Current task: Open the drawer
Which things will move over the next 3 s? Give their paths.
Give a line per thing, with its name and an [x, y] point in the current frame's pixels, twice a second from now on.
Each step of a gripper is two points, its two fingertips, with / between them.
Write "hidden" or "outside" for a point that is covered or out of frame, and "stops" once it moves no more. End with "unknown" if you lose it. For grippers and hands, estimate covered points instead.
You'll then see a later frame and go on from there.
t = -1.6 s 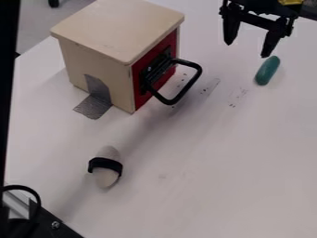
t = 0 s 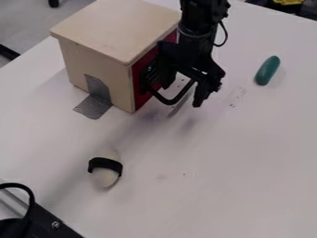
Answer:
red-fronted wooden drawer: [140, 61] [140, 61] [144, 63] [167, 73] [189, 82] [187, 82] [179, 80]
black robot gripper: [165, 88]/[196, 106] [167, 102]/[187, 115] [173, 113]/[184, 121] [202, 126]/[211, 131] [228, 136]/[240, 143] [222, 124]/[245, 133] [206, 102]/[245, 115]

